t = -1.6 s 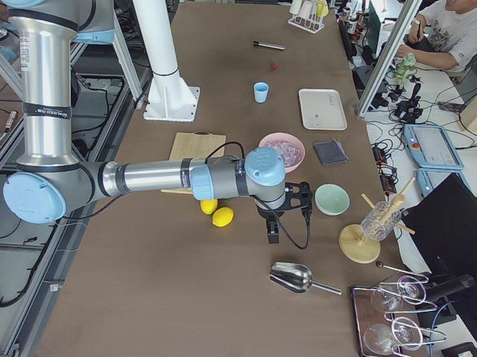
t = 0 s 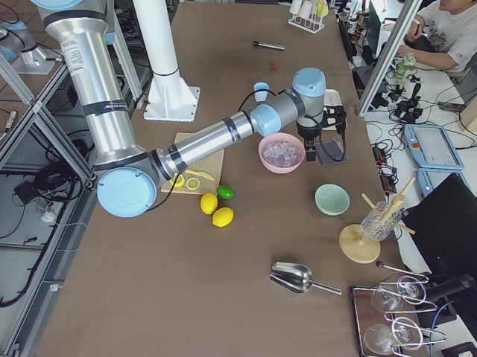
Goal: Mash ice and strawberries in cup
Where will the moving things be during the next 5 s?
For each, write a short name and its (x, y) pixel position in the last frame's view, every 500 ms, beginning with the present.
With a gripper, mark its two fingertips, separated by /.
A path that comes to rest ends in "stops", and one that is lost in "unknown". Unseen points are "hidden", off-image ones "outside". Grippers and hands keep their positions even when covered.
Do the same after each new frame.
clear ice cube: (277, 156) (277, 156) (277, 156) (277, 156) (277, 156) (277, 156) (277, 156) (277, 156) (278, 154) (278, 151) (279, 135)
robot's right gripper: (308, 138)/(310, 159) (292, 124)/(296, 141) (277, 131)/(281, 147) (274, 139)/(278, 153) (275, 143)/(279, 157) (275, 144)/(278, 157) (274, 144)/(276, 156) (274, 146)/(277, 158) (275, 149)/(277, 156) (276, 145)/(277, 153) (278, 138)/(279, 145)

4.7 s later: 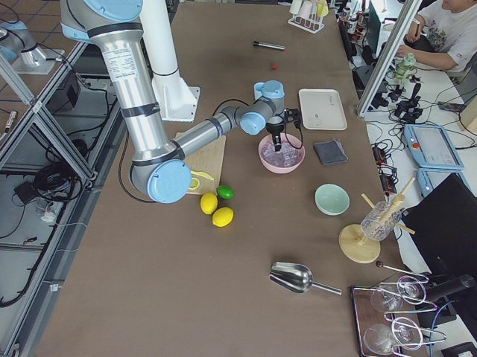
clear ice cube: (278, 150) (279, 125) (280, 99) (278, 85) (272, 84) (266, 84) hidden hidden hidden hidden hidden
robot's right gripper: (276, 143)/(277, 150) (280, 132)/(281, 140) (285, 93)/(286, 101) (278, 73)/(278, 80) (270, 71)/(270, 76) (266, 76)/(266, 81) (263, 81)/(263, 86) (262, 83)/(262, 88) (262, 81)/(262, 89) (280, 72)/(280, 84) (296, 91)/(302, 104)

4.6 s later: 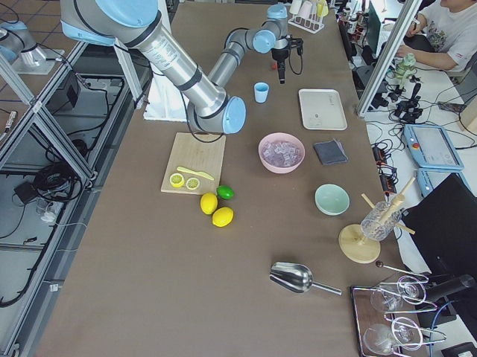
clear ice cube: (285, 154) (285, 154) (285, 154) (285, 154) (285, 154) (285, 154) (285, 154) (285, 153) (285, 151) (286, 147) (287, 137)
robot's right gripper: (283, 73)/(284, 84) (296, 94)/(302, 107) (287, 117)/(294, 129) (287, 132)/(291, 145) (286, 139)/(289, 153) (283, 143)/(286, 158) (281, 139)/(283, 155) (280, 143)/(282, 154) (281, 146)/(282, 152) (282, 146)/(283, 150) (284, 136)/(285, 140)

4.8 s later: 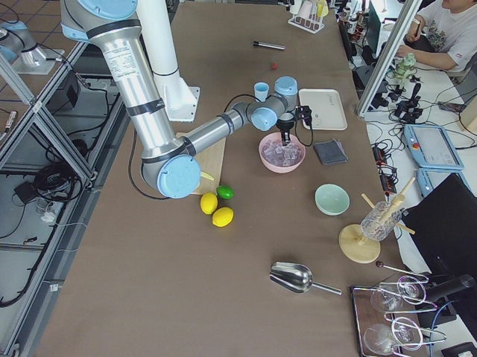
clear ice cube: (287, 144) (286, 120) (282, 99) (273, 86) (266, 77) hidden hidden hidden hidden hidden hidden
robot's left gripper: (292, 5)/(287, 10) (292, 5)/(287, 10) (293, 4)/(288, 10) (294, 9)/(289, 14) (293, 11)/(289, 16) (293, 12)/(288, 17) (293, 13)/(288, 18) (295, 15)/(290, 20) (293, 41)/(288, 48) (283, 57)/(278, 64) (282, 58)/(277, 66)
robot's right gripper: (284, 141)/(285, 145) (285, 119)/(286, 123) (277, 90)/(278, 94) (267, 74)/(267, 77) (264, 77)/(264, 80) (263, 79)/(263, 82) (263, 79)/(262, 83) (266, 73)/(264, 86) (280, 110)/(281, 125) (280, 169)/(287, 188) (267, 191)/(274, 214)

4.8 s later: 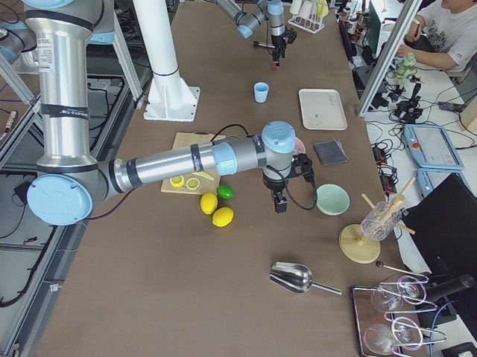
red strawberry: (274, 65) (274, 65) (274, 65) (275, 64) (276, 62) (273, 68) (269, 74) (268, 77) hidden hidden hidden
robot's left gripper: (282, 58)/(277, 66) (281, 59)/(276, 67) (279, 60)/(274, 67) (277, 62)/(274, 66) (278, 60)/(276, 63) (281, 59)/(280, 61) (271, 71)/(270, 73) (265, 81)/(264, 83) (263, 83)/(262, 85) (264, 78)/(259, 85) (282, 57)/(279, 66)
robot's right gripper: (270, 188)/(277, 210) (261, 196)/(268, 219) (260, 197)/(268, 220) (261, 194)/(270, 216) (262, 192)/(270, 214) (261, 193)/(269, 215) (258, 196)/(266, 218) (258, 196)/(266, 218) (255, 197)/(263, 220) stops

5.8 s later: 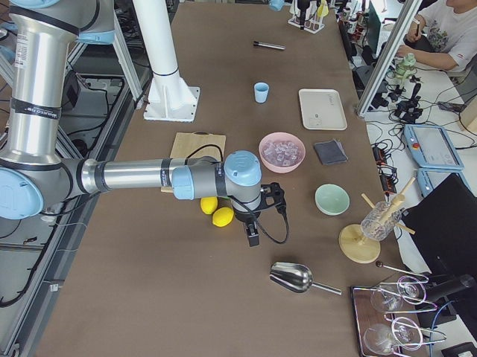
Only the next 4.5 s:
steel muddler with black tip: (269, 45) (269, 45) (269, 45) (269, 46) (269, 46) (269, 47) (269, 47) (286, 36) (284, 46) (278, 59)
robot's left gripper: (302, 20)/(300, 29) (293, 33)/(292, 41) (284, 40)/(282, 48) (280, 40)/(279, 47) (278, 46)/(277, 51) (276, 49)/(275, 52) (277, 49)/(276, 51) (296, 34)/(296, 36) (306, 29)/(306, 31) (289, 51)/(288, 53)
robot's right gripper: (247, 216)/(253, 241) (256, 222)/(261, 248) (265, 224)/(271, 249) (268, 217)/(275, 242) (264, 215)/(271, 241) (263, 219)/(269, 245) (263, 219)/(268, 245) (266, 216)/(271, 243) (268, 213)/(273, 240) (264, 212)/(268, 239)

